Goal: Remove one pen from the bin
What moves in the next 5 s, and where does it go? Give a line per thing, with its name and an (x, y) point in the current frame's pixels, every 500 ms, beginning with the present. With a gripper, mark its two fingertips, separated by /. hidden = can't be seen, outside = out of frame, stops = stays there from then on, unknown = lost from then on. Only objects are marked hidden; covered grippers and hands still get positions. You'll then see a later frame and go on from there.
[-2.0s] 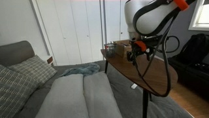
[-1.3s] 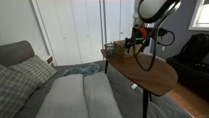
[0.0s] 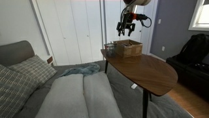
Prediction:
gripper: (129, 36)/(120, 36) (124, 38)/(116, 37) (121, 41)/(114, 40) (119, 42)/(115, 41) (117, 43)/(114, 42) (117, 44)/(114, 43) (115, 44)/(114, 44) (115, 42)/(114, 42) (117, 40)/(114, 39) (120, 42)/(112, 41) (120, 44)/(114, 43)

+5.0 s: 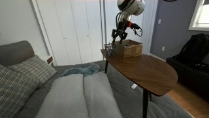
pen: (113, 49) (113, 49) (113, 49) (113, 49) (113, 49) (113, 49) (113, 49) (113, 49) (116, 38) (130, 33) (145, 48)
gripper: (120, 44)/(114, 43) (120, 44)/(115, 43) (119, 43)/(115, 43) (119, 44)/(115, 44) (118, 45)/(115, 44) (118, 44)/(115, 44) (117, 44)/(115, 44) (116, 44)/(115, 44) (118, 33)/(117, 33) (131, 24)/(130, 24) (146, 41)/(145, 41)

